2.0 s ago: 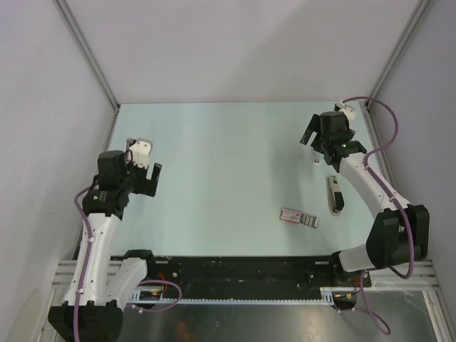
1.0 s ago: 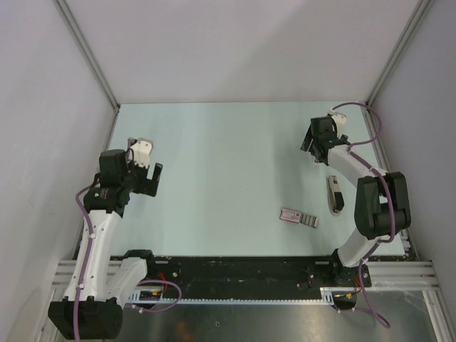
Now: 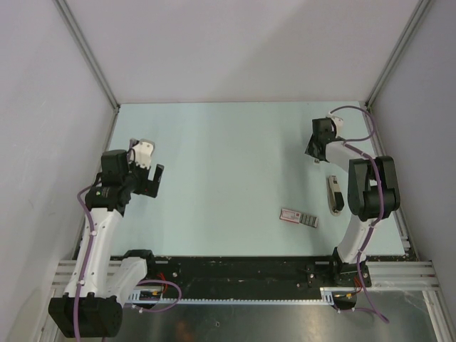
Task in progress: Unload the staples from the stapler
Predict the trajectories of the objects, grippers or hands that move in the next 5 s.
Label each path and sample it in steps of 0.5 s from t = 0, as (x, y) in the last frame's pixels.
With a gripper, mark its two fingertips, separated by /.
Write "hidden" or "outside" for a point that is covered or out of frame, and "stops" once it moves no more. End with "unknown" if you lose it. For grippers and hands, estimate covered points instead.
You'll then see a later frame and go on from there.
light blue stapler: (316, 150) (313, 149) (239, 165) (199, 178) (191, 178) (186, 190) (185, 189) (185, 187) (183, 203) (184, 201) (190, 181)
robot's left gripper: (132, 175)/(157, 183) (133, 175)/(157, 184) (145, 172)/(168, 182) (162, 179)/(179, 195) (170, 191)/(182, 210) (168, 187)/(180, 206) (170, 193)/(178, 206) (168, 193)/(172, 201) (160, 192)/(162, 197) (163, 181)/(173, 199) (171, 186)/(181, 205)
robot's right gripper: (313, 152)/(324, 156) (312, 152)/(319, 155) (240, 167)/(247, 167) (205, 180)/(211, 182) (197, 182)/(203, 183) (192, 194)/(198, 195) (189, 194)/(195, 195) (187, 196)/(193, 196) (191, 210)/(197, 209) (192, 206)/(198, 204) (197, 189)/(204, 188)

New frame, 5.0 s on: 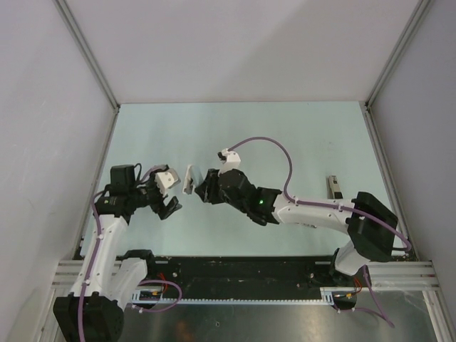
light blue stapler: (191, 180) (188, 182) (185, 185) (187, 190) (187, 202) (188, 205) (192, 193) hidden (177, 197) stops
short grey staple piece: hidden hidden hidden hidden (172, 237) (165, 252) stops
robot's left gripper: (171, 186)/(181, 205) (172, 188)/(181, 206) (173, 196)/(176, 202) (172, 195)/(173, 199) (166, 196)/(167, 199) (165, 193)/(168, 205) (163, 169)/(179, 189) (150, 161)/(172, 175) (147, 166)/(170, 178) (151, 172)/(173, 183) (154, 174)/(175, 184)
robot's right gripper: (197, 189)/(204, 188) (190, 196)/(197, 195) (188, 198)/(194, 197) (186, 205)/(192, 204) (189, 220)/(195, 217) (188, 220)/(194, 217) (192, 202)/(199, 200) (178, 204)/(185, 202) (175, 210)/(193, 205) (252, 154)/(272, 157) (321, 177)/(345, 188)

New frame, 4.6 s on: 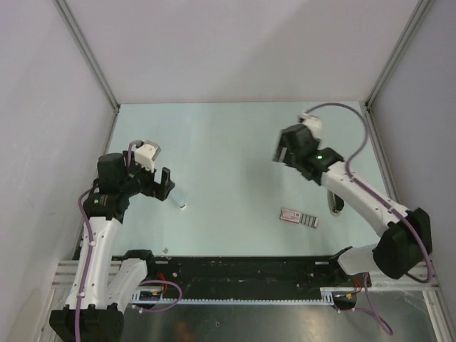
beige and black stapler: (335, 194) (335, 194) (335, 194) (331, 194) (319, 190) (261, 181) (225, 179) (207, 180) (198, 182) (199, 183) (202, 187)
robot's left gripper: (152, 173)/(174, 183) (156, 174)/(177, 185) (158, 175)/(178, 186) (156, 177)/(177, 189) (155, 177)/(176, 189) (160, 176)/(180, 190) (178, 182)/(192, 198) (185, 182)/(196, 202) (185, 186)/(195, 205) (188, 192)/(193, 204) (183, 193)/(187, 204)
robot's right gripper: (280, 154)/(300, 159) (323, 181)/(346, 191) (326, 191)/(349, 202) (329, 196)/(338, 201) (318, 191)/(324, 194) (258, 184)/(264, 186) (221, 184)/(227, 186) (202, 185)/(208, 187) (195, 188)/(200, 190) (196, 188)/(202, 189) (200, 198)/(206, 198)

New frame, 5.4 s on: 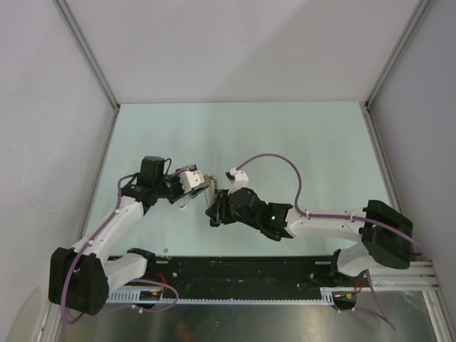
light blue stapler: (177, 197) (177, 197) (177, 197) (177, 197) (177, 197) (177, 197) (177, 197) (167, 204) (163, 207) stops
beige and black stapler: (212, 198) (215, 203) (219, 203) (224, 191) (227, 184) (216, 179) stops
robot's left gripper: (188, 186)/(190, 191) (192, 185)/(193, 187) (192, 182)/(192, 183) (193, 174)/(202, 191) (180, 175)/(192, 189) (174, 176)/(186, 189) (174, 182)/(184, 195) (166, 193)/(175, 207) (159, 184)/(169, 199) (162, 174)/(176, 188) (163, 175)/(176, 190)
robot's right gripper: (207, 212)/(213, 211) (212, 219)/(219, 216) (216, 223)/(222, 221) (224, 194)/(230, 193) (226, 186)/(232, 184) (209, 181)/(221, 178) (228, 168)/(245, 168) (276, 199)/(294, 202) (302, 202)/(325, 213) (310, 210)/(331, 226) (305, 211)/(323, 227)

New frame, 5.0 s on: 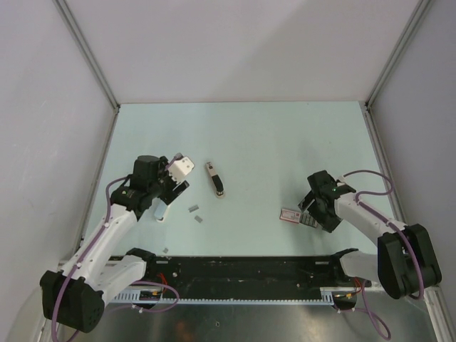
red and white staple box: (299, 218) (297, 217) (281, 211) (259, 204) (257, 205) (256, 206) (255, 209) (254, 214) stops
robot's left gripper: (163, 175)/(176, 190) (162, 174)/(176, 189) (162, 174)/(175, 189) (161, 175)/(175, 190) (161, 177)/(175, 192) (161, 177)/(175, 192) (161, 180)/(175, 195) (164, 182)/(177, 197) (187, 195)/(196, 213) (191, 198)/(199, 214) (193, 200)/(198, 211)
robot's right gripper: (305, 211)/(323, 227) (303, 210)/(320, 224) (284, 203)/(300, 215) (261, 200)/(276, 210) (268, 200)/(285, 208) (261, 195)/(269, 198) (253, 202)/(260, 203) (251, 203)/(260, 205) (248, 186)/(265, 191) (256, 193)/(272, 197) (257, 196)/(269, 198)

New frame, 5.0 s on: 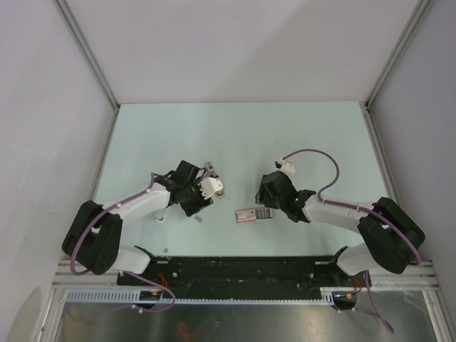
grey staple strip: hidden hidden hidden hidden hidden hidden (217, 166) (223, 176) (224, 179) stops
robot's left gripper: (193, 200)/(198, 211) (194, 203)/(197, 212) (196, 207)/(197, 211) (196, 205)/(198, 210) (198, 207)/(199, 208) (206, 183)/(206, 183) (221, 164)/(221, 164) (225, 171)/(225, 172) (225, 174)/(225, 174) (223, 174)/(223, 175) (221, 171)/(222, 176)
robot's right gripper: (257, 196)/(269, 199) (258, 195)/(267, 197) (257, 195)/(265, 197) (257, 195)/(265, 197) (256, 196)/(266, 198) (241, 188)/(258, 189) (227, 181)/(237, 172) (223, 185)/(229, 178) (218, 183)/(222, 179) stops

